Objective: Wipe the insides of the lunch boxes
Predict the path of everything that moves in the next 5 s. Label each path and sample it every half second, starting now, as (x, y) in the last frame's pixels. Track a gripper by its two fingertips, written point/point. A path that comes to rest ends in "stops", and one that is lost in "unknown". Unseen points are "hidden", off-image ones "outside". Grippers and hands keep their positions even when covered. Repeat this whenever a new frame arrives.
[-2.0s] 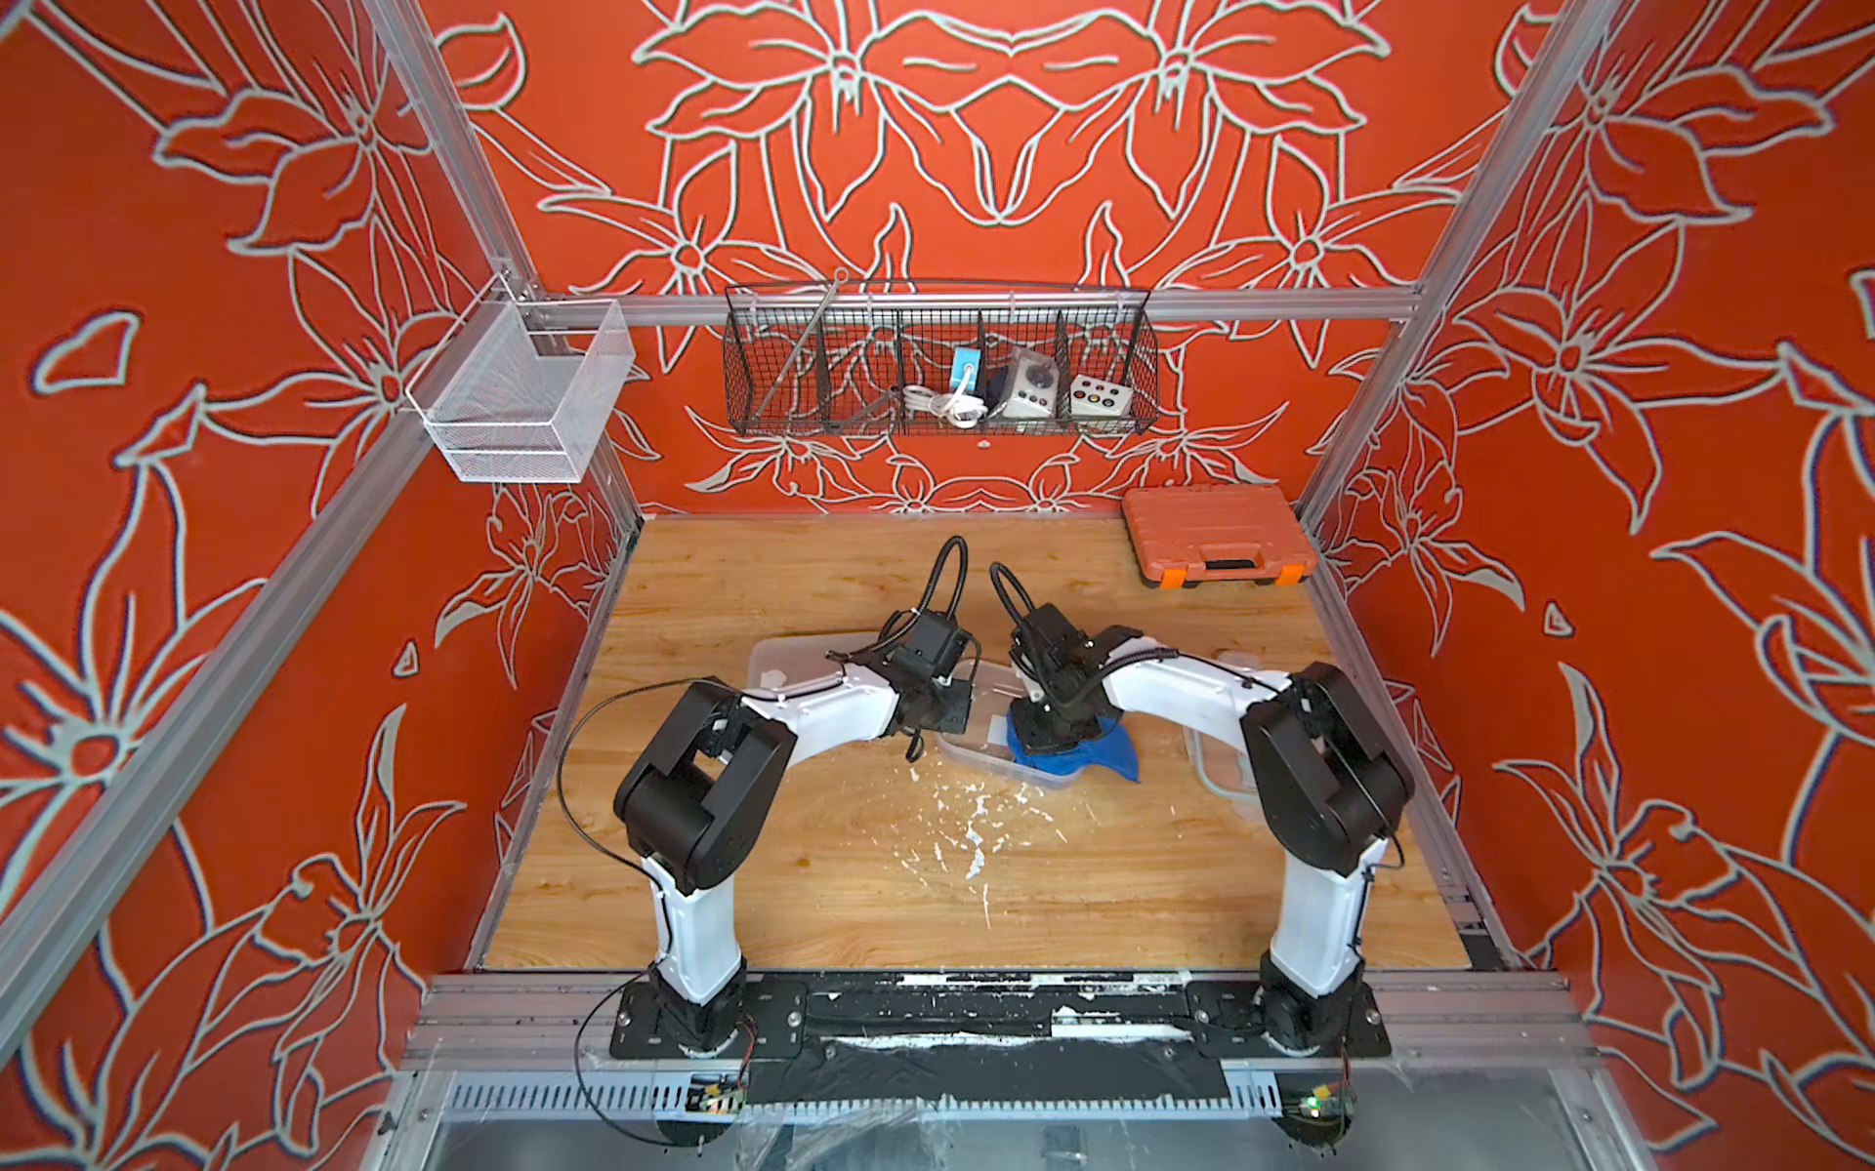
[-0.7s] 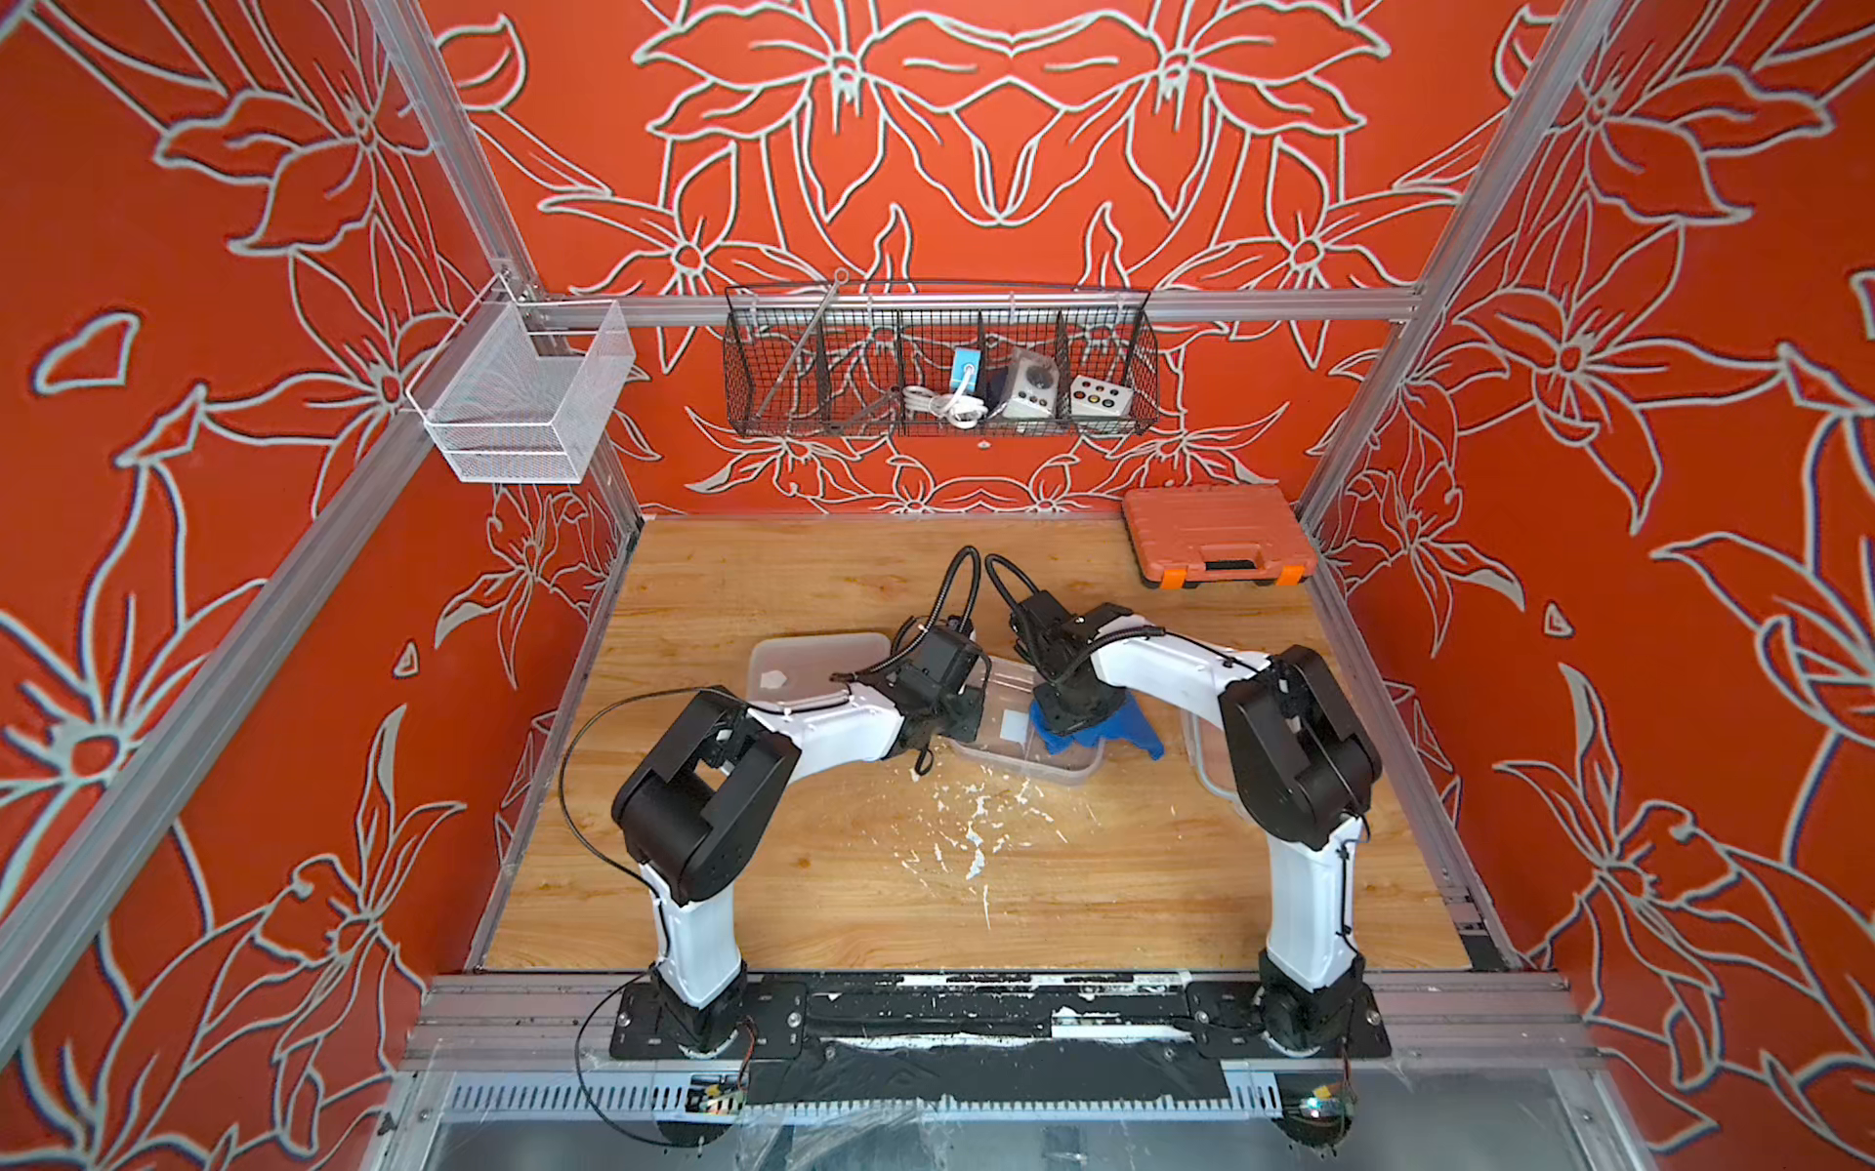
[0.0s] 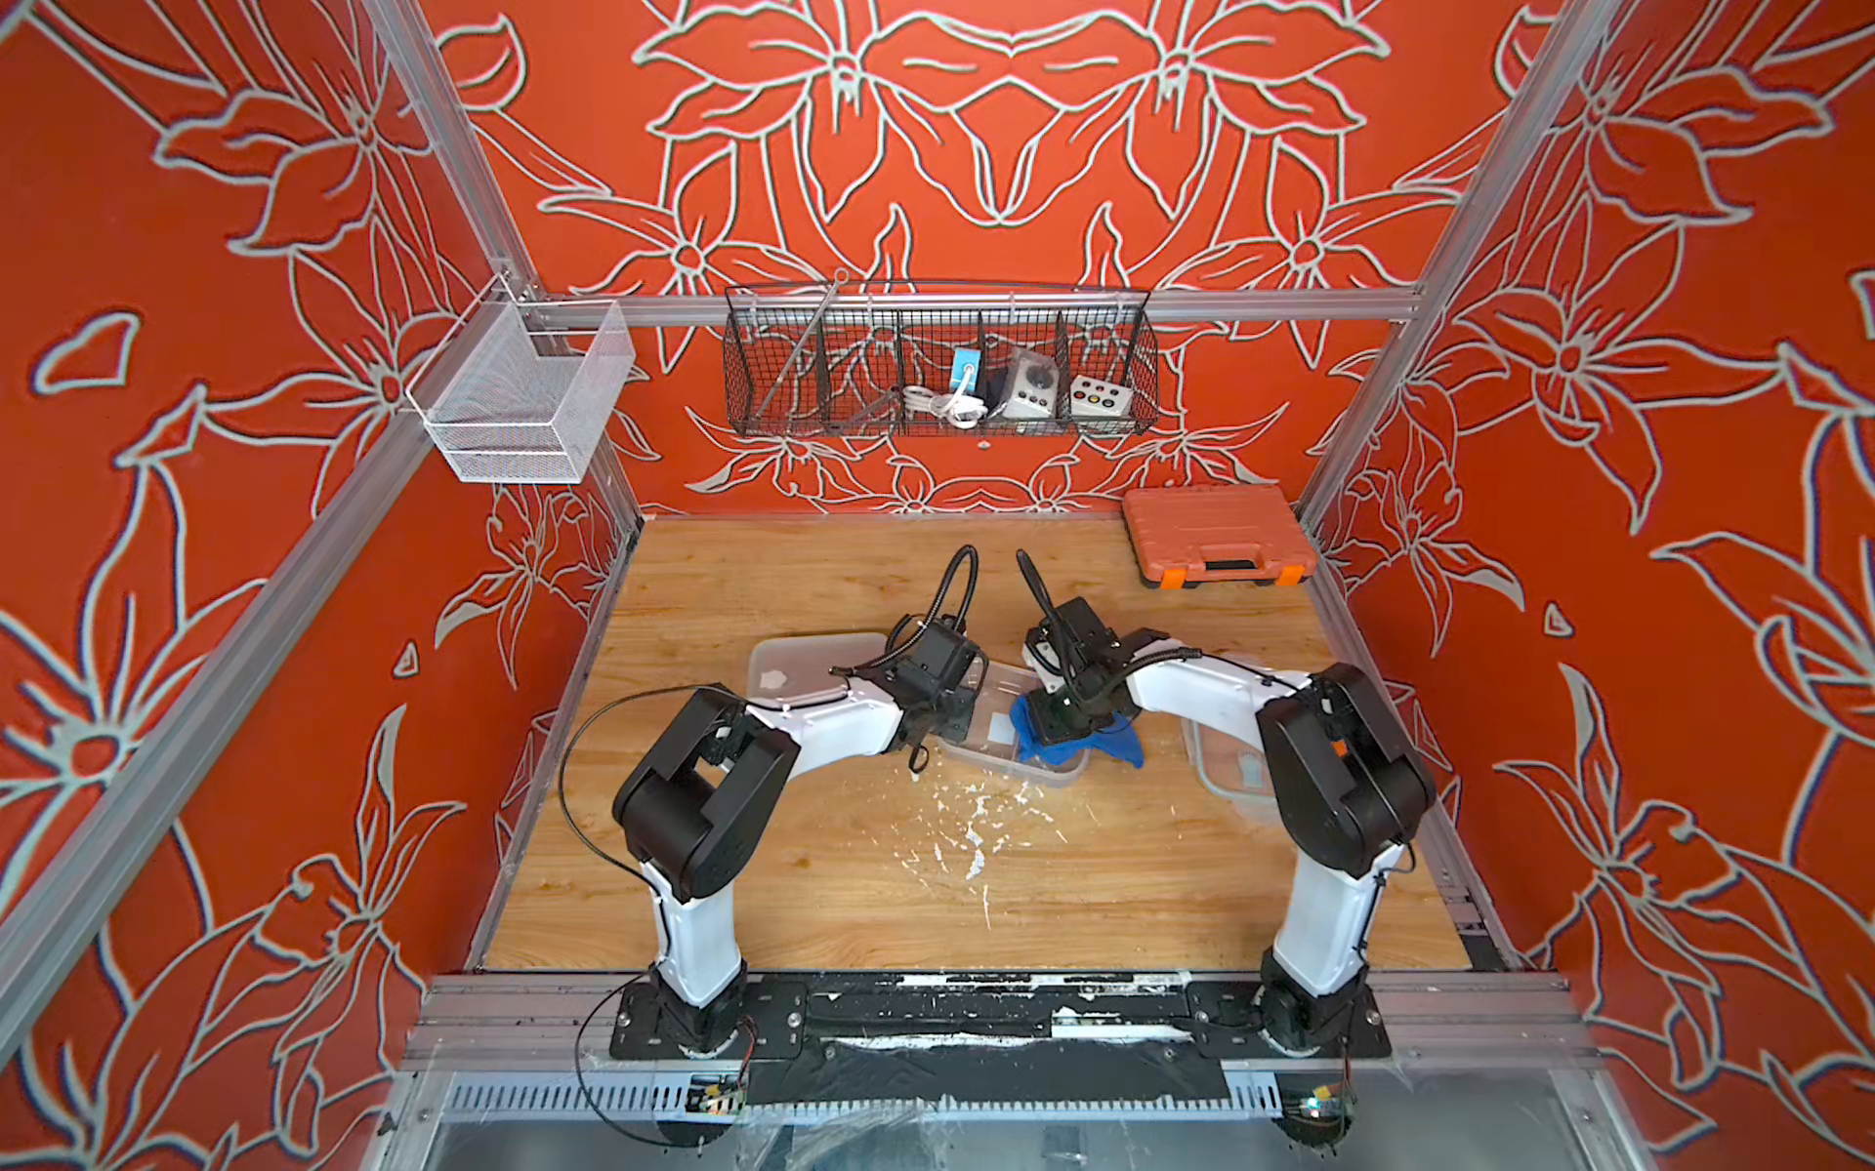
blue cloth: (1075, 735) (1062, 752) (1092, 694) (1142, 685) (1160, 691) (1157, 688) (1153, 689) (1167, 697) (1170, 701) (1158, 720) (1145, 733)
clear lunch box without lid: (1019, 723) (1024, 719) (1031, 704) (1037, 746) (1037, 749) (1037, 749) (1041, 750) (1047, 752) (1064, 759) stops
left gripper: (955, 729)/(967, 729) (962, 722)/(973, 722) (969, 694)/(981, 688) (986, 710)/(998, 701) (975, 708)/(1000, 683) (953, 787)/(968, 753) (1004, 825)/(1021, 793) (1018, 817)/(1033, 791) (1026, 798)/(1041, 780) (1020, 777)/(1035, 764) (1006, 759)/(1027, 737)
right gripper: (1034, 729)/(1043, 735) (1043, 742)/(1052, 748) (1107, 677)/(1110, 689) (1154, 665)/(1157, 677) (1169, 670)/(1171, 682) (1166, 667)/(1168, 679) (1163, 669)/(1165, 681) (1181, 681)/(1183, 693) (1185, 687)/(1188, 698) (1173, 702)/(1176, 714) (1160, 711)/(1163, 723)

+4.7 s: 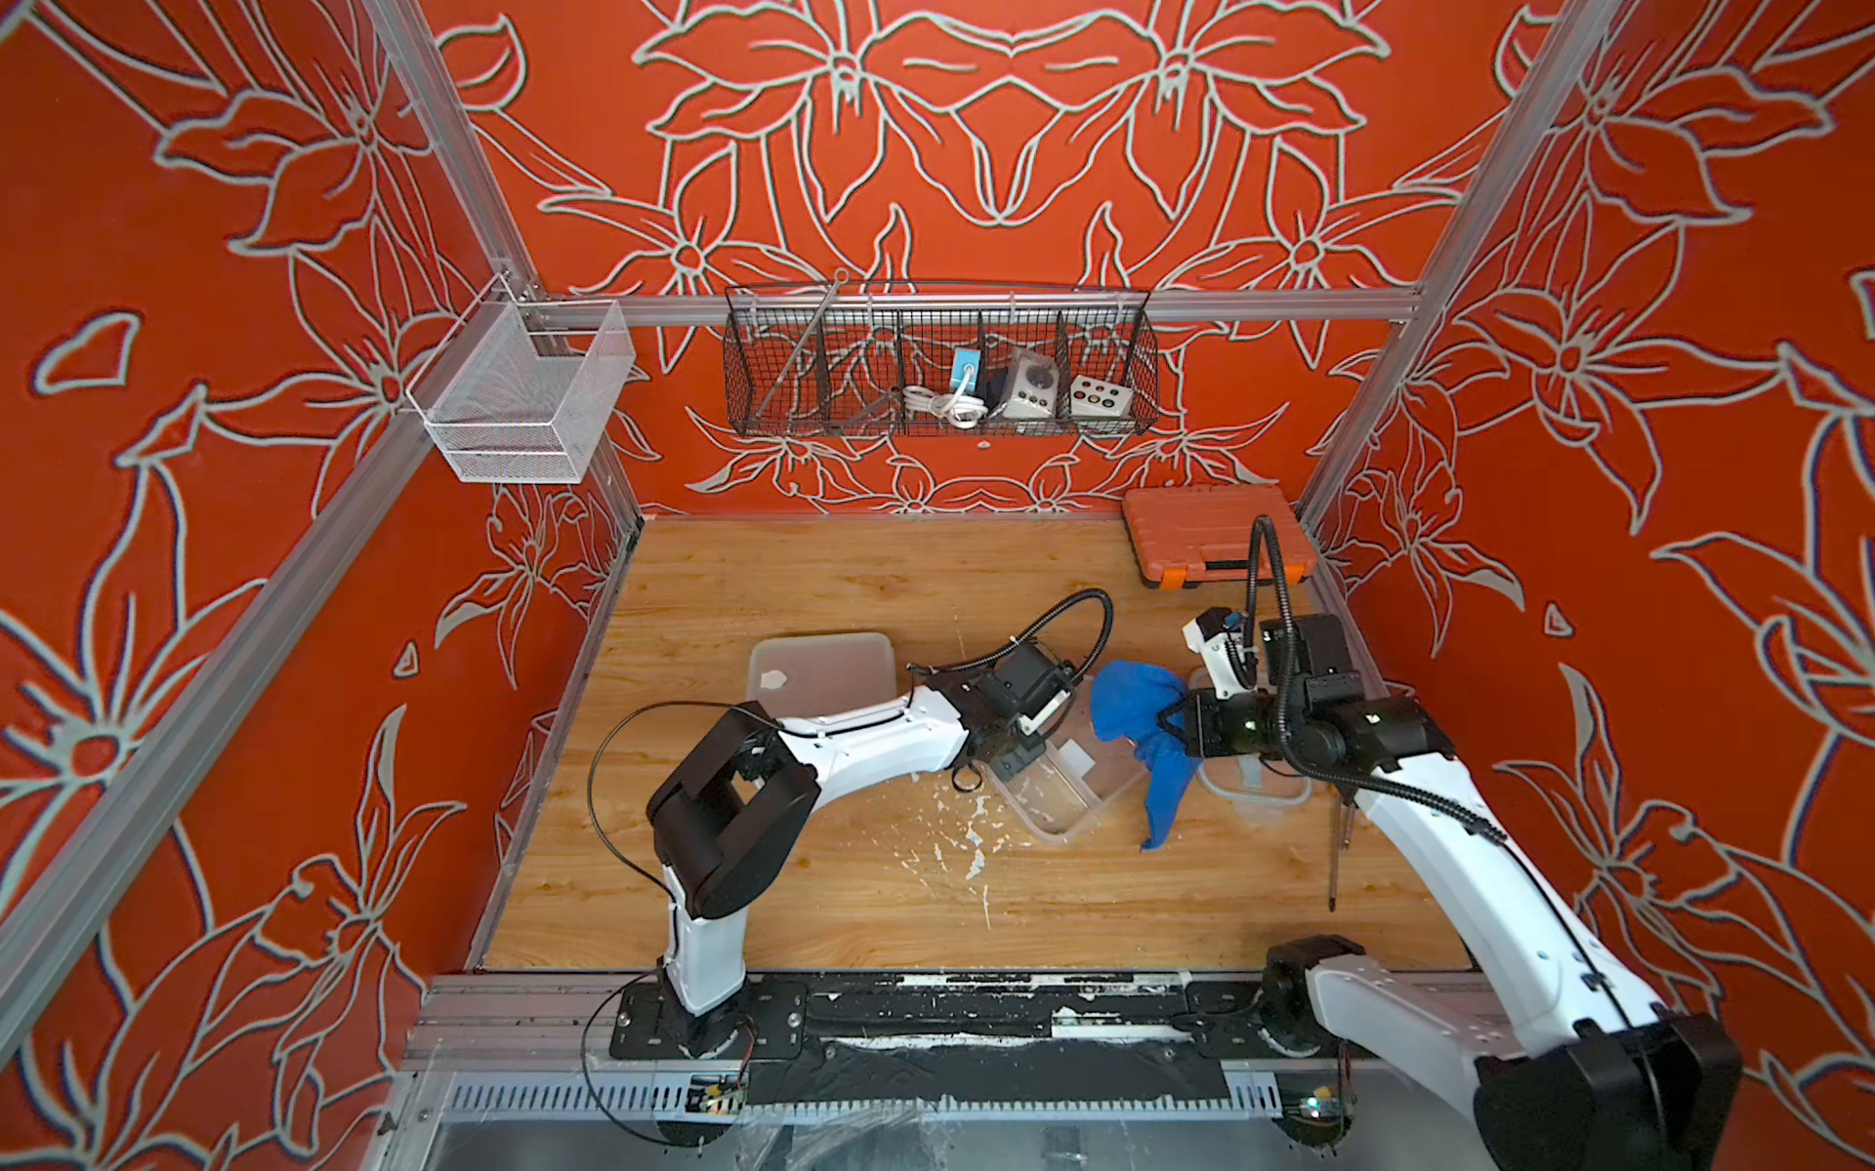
blue cloth: (1148, 735) (1143, 732) (1105, 726) (1099, 747) (1091, 762) (1081, 792) (1073, 801) (1083, 764) (1073, 731) (1075, 691) (1135, 702)
clear lunch box without lid: (1066, 758) (1060, 755) (1055, 761) (1055, 761) (1050, 764) (1035, 770) (1025, 762) (1025, 739) (1023, 730) (1044, 713) (1057, 692)
left gripper: (1014, 767)/(1028, 755) (999, 752)/(1025, 720) (976, 823)/(993, 787) (996, 808)/(1011, 782) (997, 793)/(1011, 778) (986, 763)/(998, 758) (982, 735)/(993, 732) (973, 727)/(985, 724) (970, 721)/(982, 718) (989, 701)/(1001, 698) (998, 672)/(1010, 669)
right gripper: (1163, 714)/(1166, 726) (1157, 708)/(1160, 720) (1110, 700)/(1113, 711) (1093, 717)/(1099, 729) (1069, 732)/(1076, 743) (1058, 767)/(1066, 775) (1058, 788)/(1067, 793) (1060, 746)/(1069, 749) (1036, 705)/(1045, 708) (1072, 648)/(1079, 659) (1144, 666)/(1147, 678)

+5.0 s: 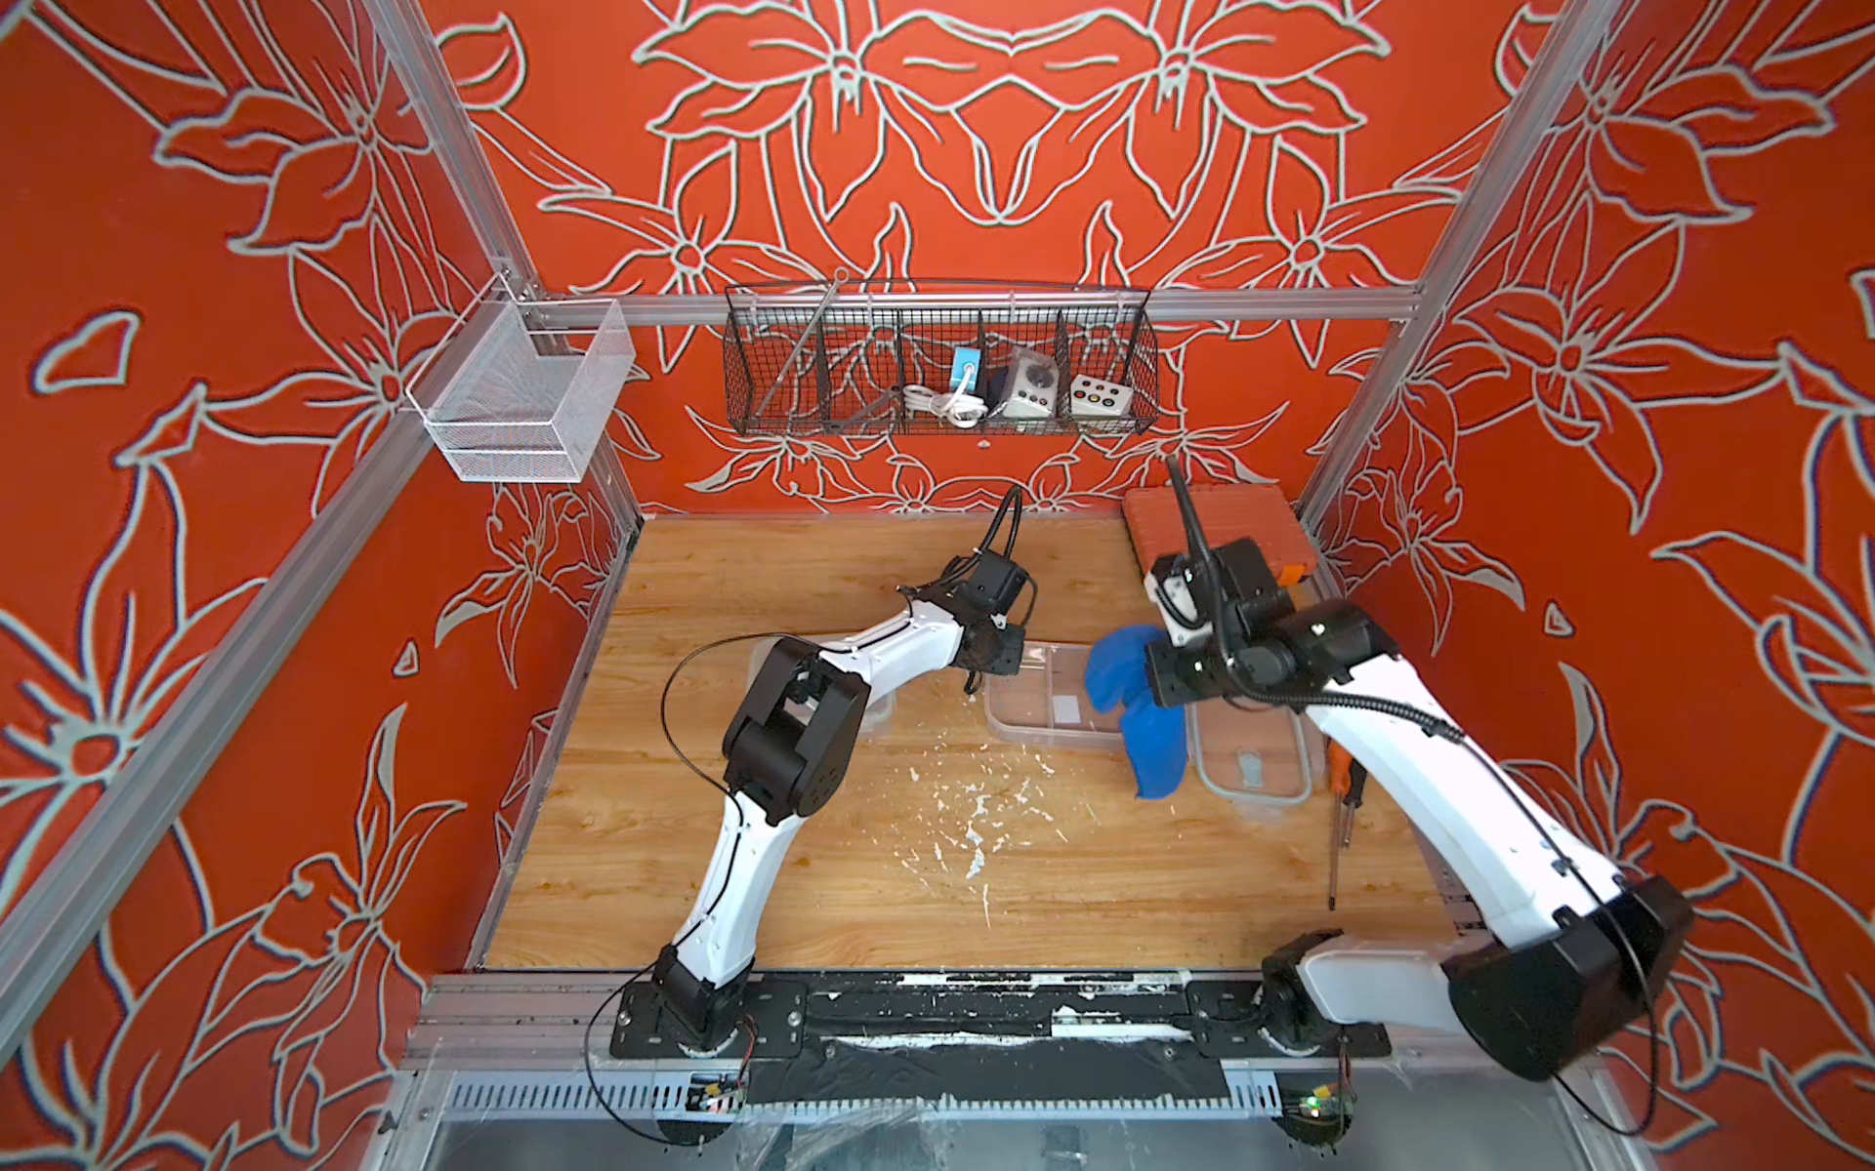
blue cloth: (1140, 703) (1140, 817) (1140, 823) (1174, 805) (1156, 810) (1120, 799) (1116, 799) (1124, 800) stops
left gripper: (999, 670)/(1011, 667) (984, 664)/(991, 628) (905, 639)/(905, 589) (836, 647)/(825, 594) (862, 694)/(867, 640) (964, 815)/(1005, 762) (1072, 848)/(1110, 806) (1108, 820)/(1136, 782) (1111, 818)/(1135, 779) (1094, 780)/(1126, 732) (816, 655)/(811, 600)
right gripper: (1148, 667)/(1151, 679) (1143, 769)/(1146, 784) (1111, 766)/(1117, 796) (1108, 730)/(1130, 764) (1085, 735)/(1128, 762) (1083, 704)/(1130, 734) (1092, 709)/(1140, 742) (1103, 707)/(1153, 742) (1126, 686)/(1173, 721) (1128, 699)/(1175, 736) (1007, 714)/(1048, 746)

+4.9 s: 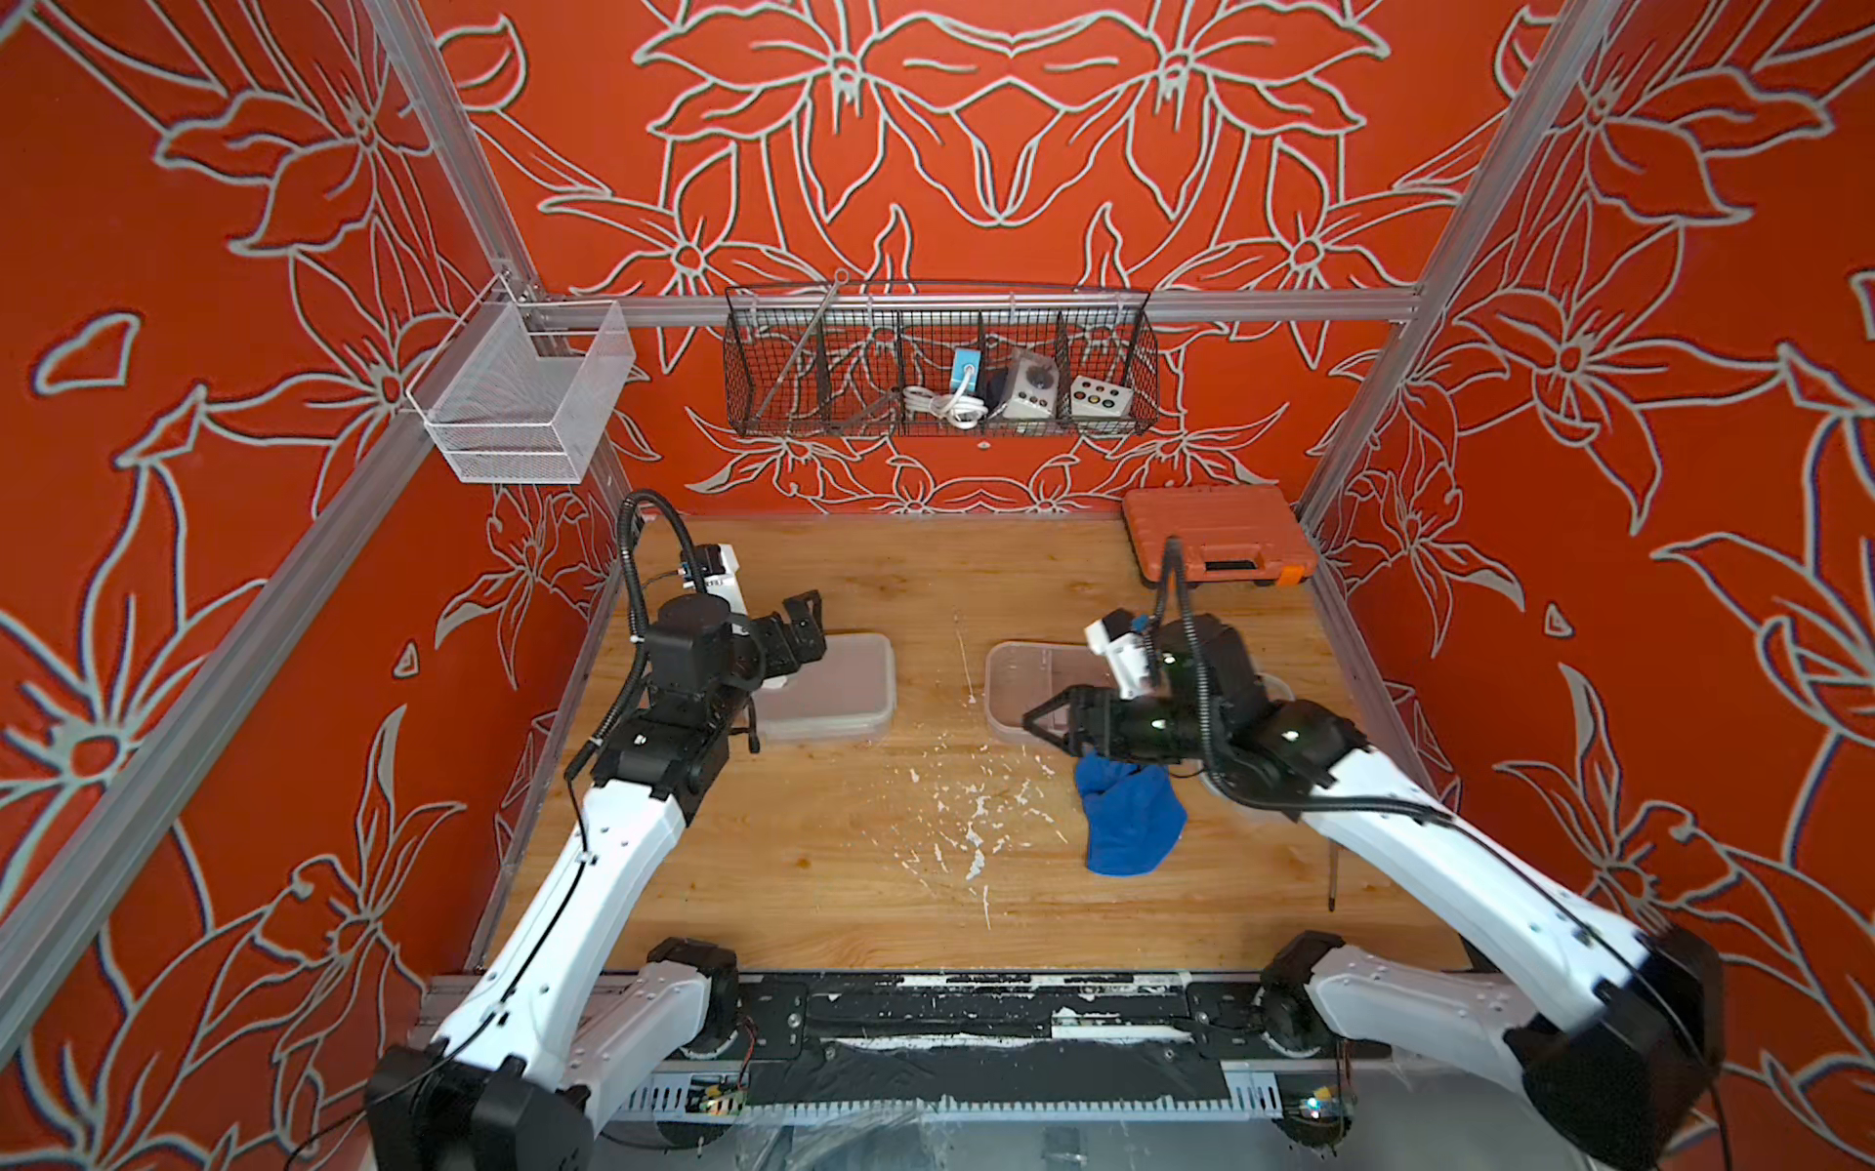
left gripper: (820, 653)/(817, 594) (800, 665)/(785, 621) (803, 685)/(788, 641) (832, 714)/(814, 670) (839, 716)/(823, 673) (865, 707)/(853, 663) (871, 707)/(861, 663) (873, 706)/(863, 662) (874, 700)/(863, 656) (879, 703)/(870, 659) (864, 694)/(853, 647)
right gripper: (1025, 720)/(1069, 752) (932, 691)/(961, 720) (876, 694)/(908, 717) (894, 653)/(926, 682) (900, 659)/(932, 687) (909, 659)/(939, 693) (904, 664)/(933, 699) (903, 666)/(933, 702) (909, 664)/(938, 701) (929, 676)/(958, 708) (923, 662)/(949, 694)

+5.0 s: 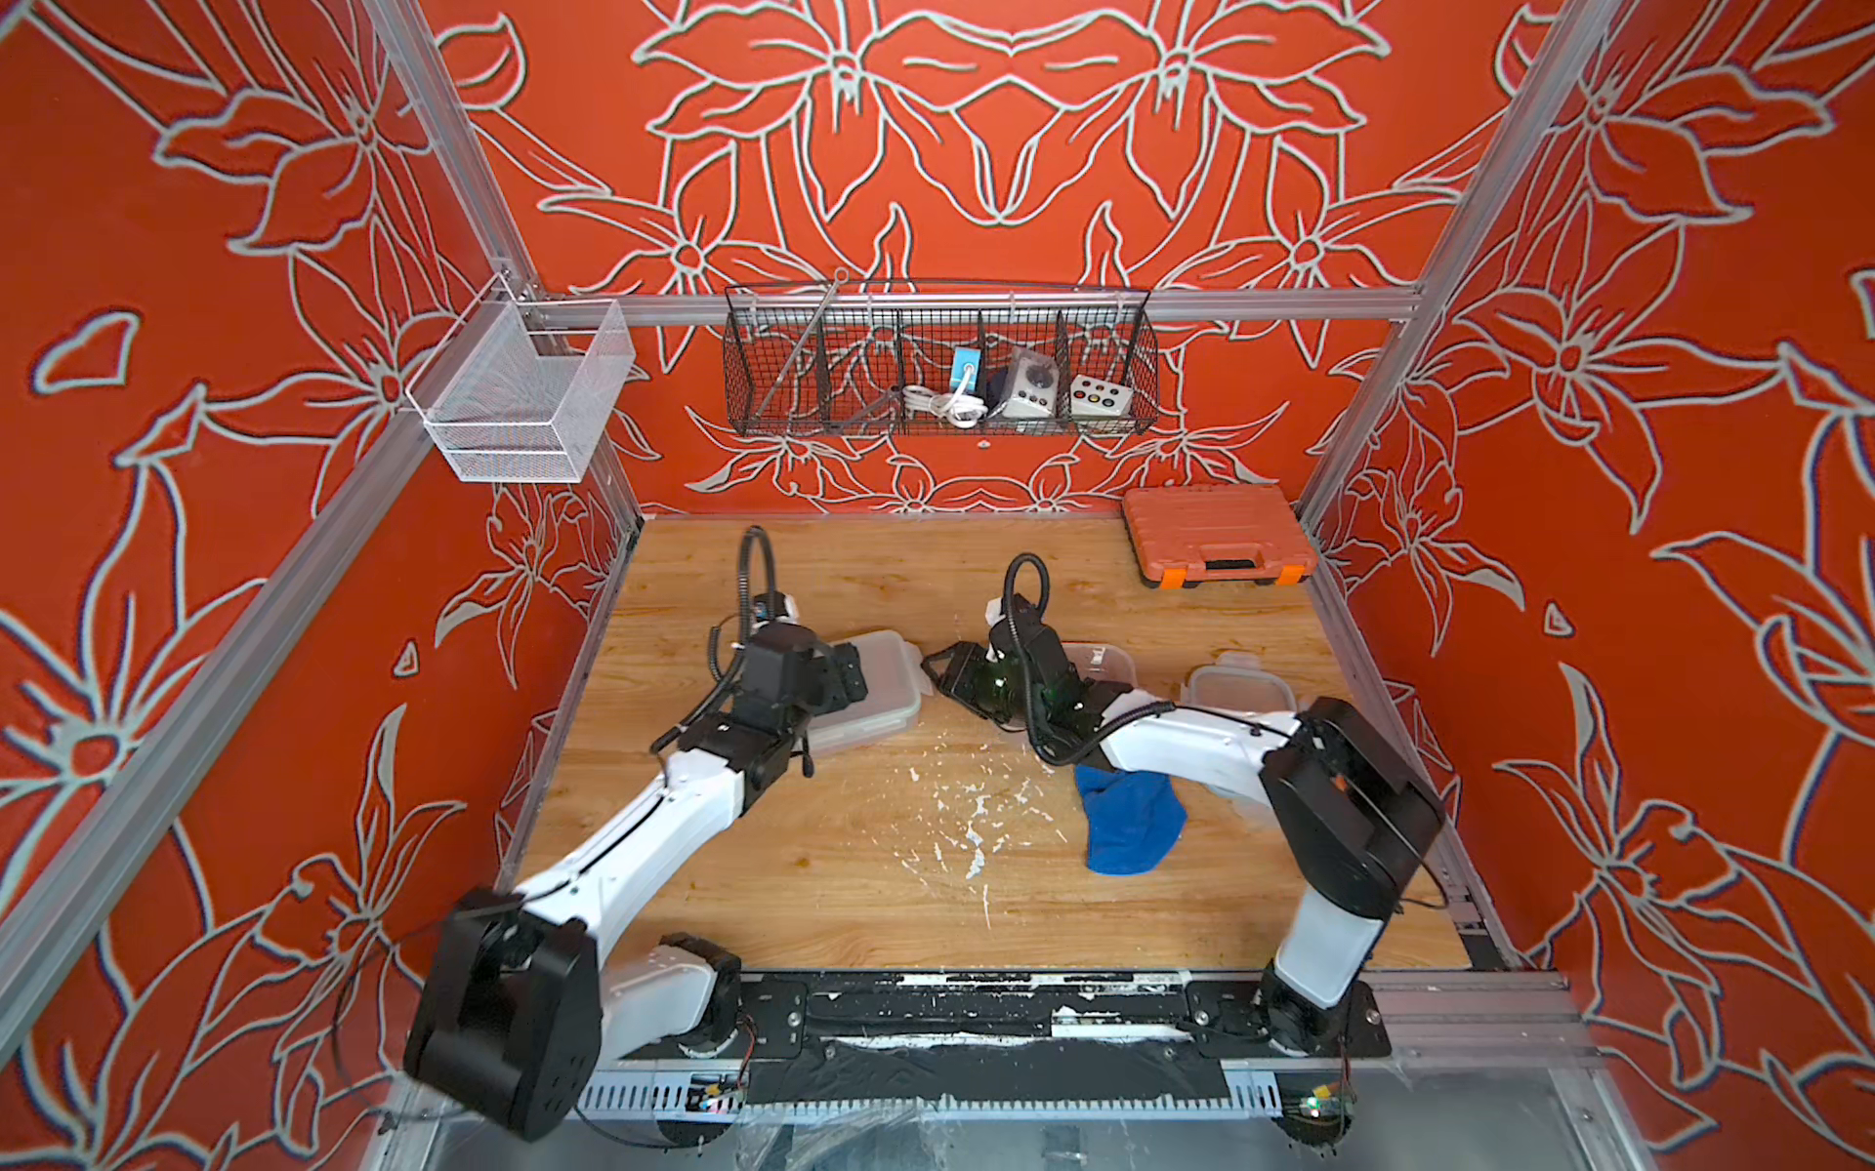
clear lunch box without lid: (1066, 691) (1066, 691) (1066, 691) (1066, 691) (1066, 691) (1066, 691) (1067, 691) (1069, 691) (1080, 691) (1113, 691) (1113, 691)
clear lunch box with lid: (847, 691) (844, 691) (877, 682) (897, 673) (899, 673) (899, 673) (900, 673) (904, 671) (915, 667) (941, 662) (943, 659)
left gripper: (864, 694)/(853, 647) (811, 711)/(801, 676) (833, 674)/(833, 647) (840, 665)/(849, 632) (818, 711)/(833, 669) (816, 721)/(829, 668) (826, 719)/(838, 663) (828, 711)/(836, 656) (835, 706)/(842, 653) stops
right gripper: (923, 662)/(949, 694) (886, 676)/(905, 711) stops

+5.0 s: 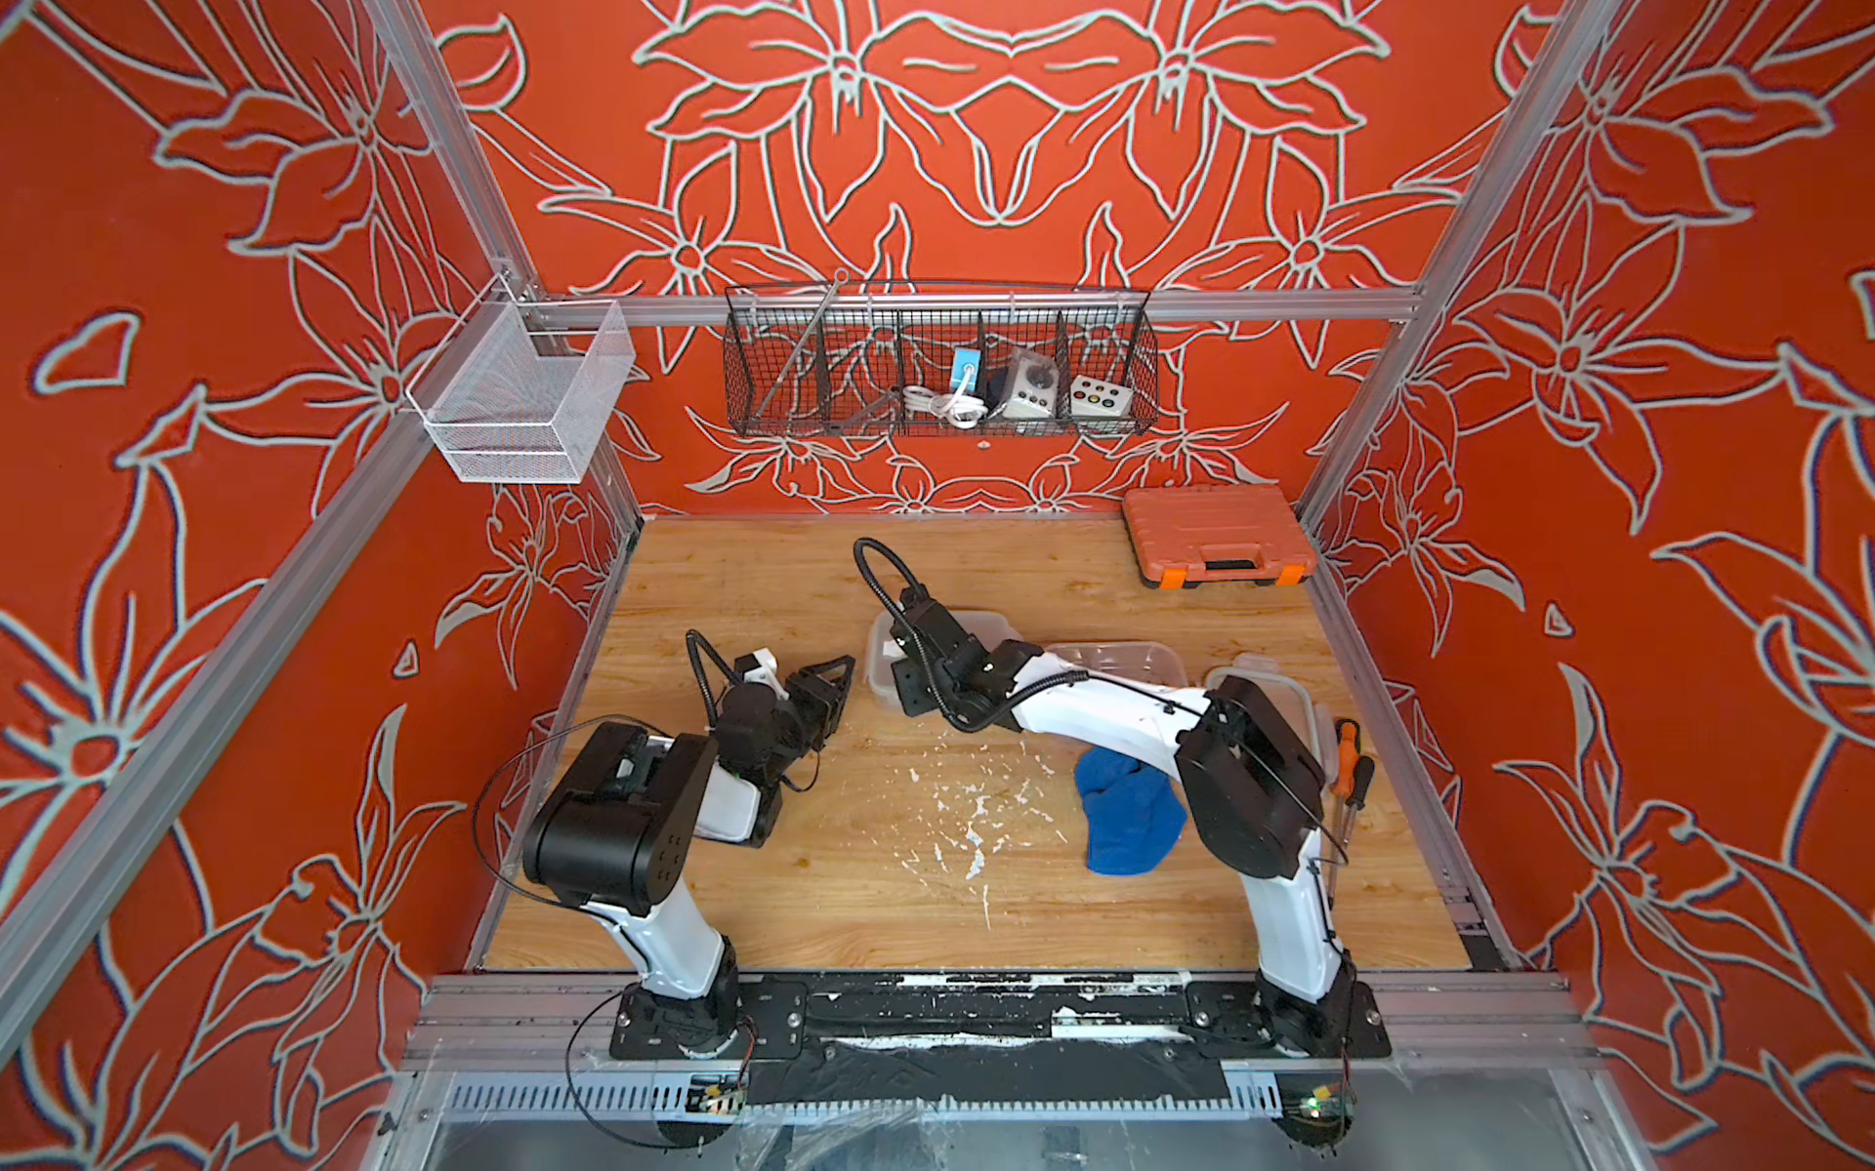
clear lunch box with lid: (943, 659) (943, 659) (943, 659) (944, 655) (948, 636) (945, 632) (943, 632) (943, 632) (934, 644) (915, 685) (903, 708)
left gripper: (838, 706)/(853, 656) (850, 635)/(864, 591) (887, 600)/(900, 569) (893, 625)/(913, 601) (891, 648)/(909, 620) (891, 674)/(910, 637) (903, 660)/(922, 626) (907, 655)/(924, 626) (902, 688)/(920, 657) (888, 744)/(903, 710) (872, 733)/(883, 687)
right gripper: (894, 670)/(908, 711) (952, 659)/(961, 703) (997, 690)/(1003, 727) (973, 693)/(982, 724) (958, 677)/(972, 701) (957, 658)/(974, 683) (970, 638)/(986, 662) (965, 629)/(984, 653) (961, 638)/(982, 662) (946, 682)/(969, 708) (952, 701)/(975, 730)

